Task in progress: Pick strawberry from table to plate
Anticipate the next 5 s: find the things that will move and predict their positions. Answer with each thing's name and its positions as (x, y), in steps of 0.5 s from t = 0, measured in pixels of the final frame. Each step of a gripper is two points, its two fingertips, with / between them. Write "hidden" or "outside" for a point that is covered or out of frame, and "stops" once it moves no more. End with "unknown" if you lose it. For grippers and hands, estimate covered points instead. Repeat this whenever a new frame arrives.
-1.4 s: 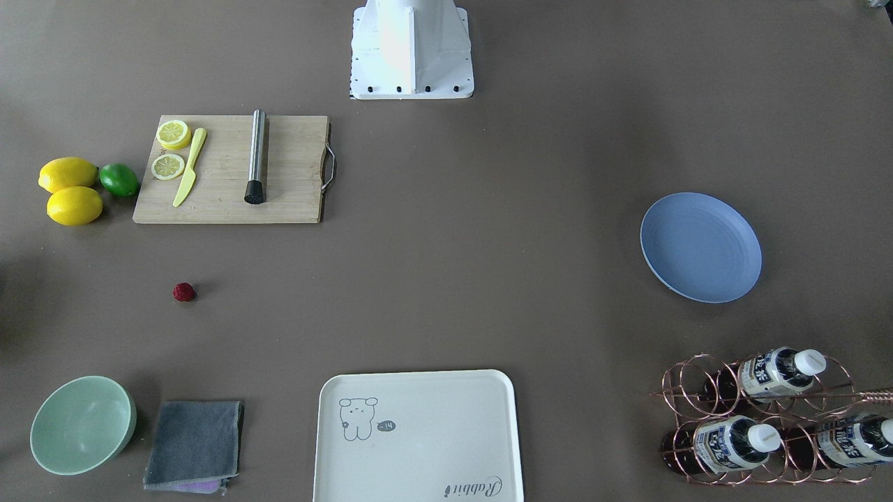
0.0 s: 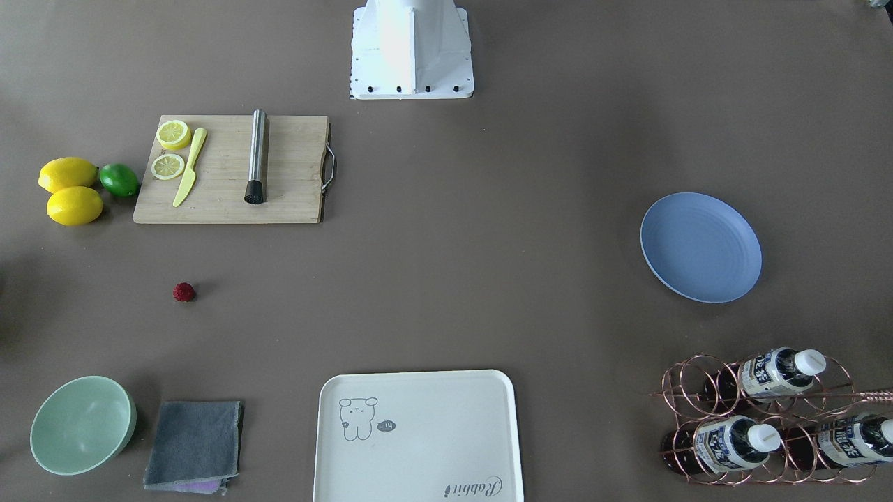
robot's left gripper: outside outside outside outside outside outside outside outside outside/(850, 172) (822, 224)/(780, 219) (793, 251)/(756, 246)

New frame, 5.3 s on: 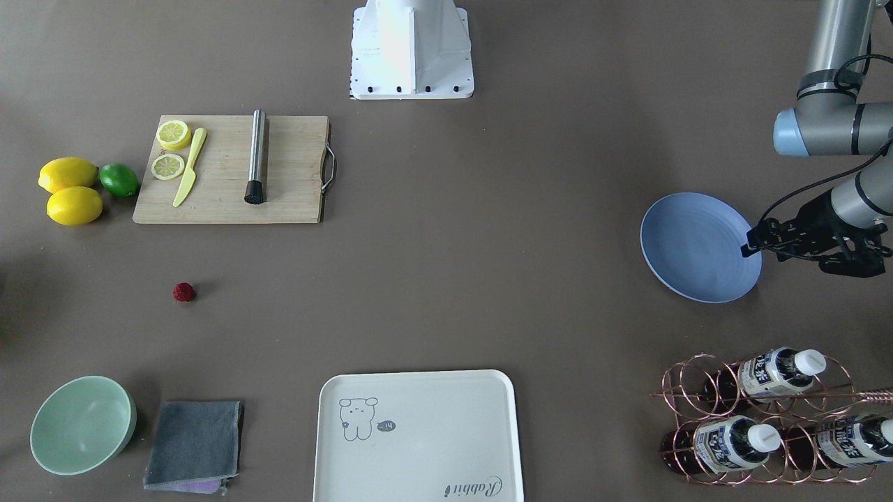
blue plate: (700, 247) (700, 250) (700, 253) (663, 252) (596, 248) (531, 243) (488, 238) (445, 233) stops
red strawberry: (184, 291) (184, 291) (184, 291) (184, 291) (184, 291) (184, 291) (184, 291) (184, 291) (186, 291) (191, 291) (281, 264)
robot's left gripper: (777, 257)/(743, 253) (763, 258)/(739, 255) (762, 261)/(742, 259) (745, 258)/(742, 257) (698, 245)/(696, 245) (586, 236)/(584, 236) (520, 225)/(518, 225) (501, 219)/(497, 219) (505, 217)/(482, 218) (512, 213)/(472, 215) (564, 220)/(524, 221)
robot's right gripper: outside outside outside outside (20, 242)/outside (132, 258)/(77, 274) (184, 284)/(131, 299) (210, 291)/(163, 305) (210, 292)/(171, 303) (207, 294)/(191, 299) (287, 287)/(270, 290)

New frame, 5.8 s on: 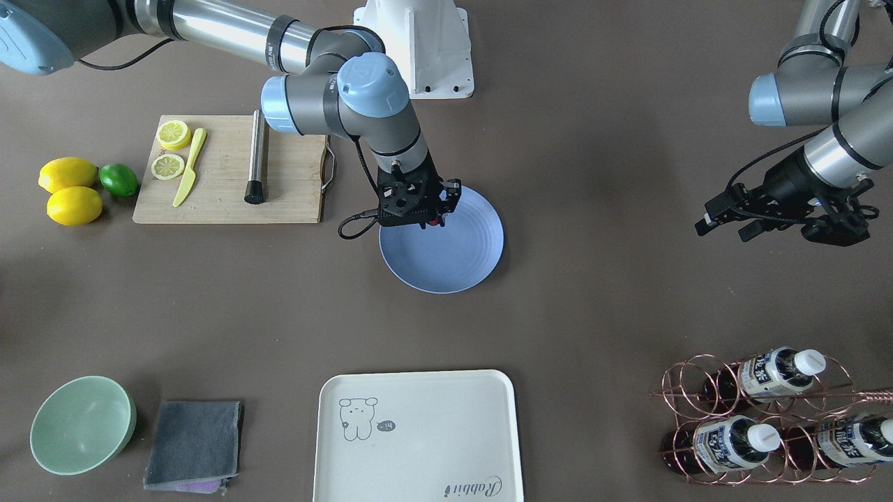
robot's left gripper: (739, 238)/(698, 232) (753, 232)/(712, 226) (754, 231)/(714, 226) (766, 227)/(724, 221) (872, 224)/(821, 214) outside outside outside outside outside outside
robot's right gripper: (443, 224)/(427, 226) (453, 233)/(437, 234) (459, 232)/(431, 234) (441, 226)/(394, 228) (256, 219)/(189, 228) (22, 247)/outside outside outside outside outside outside

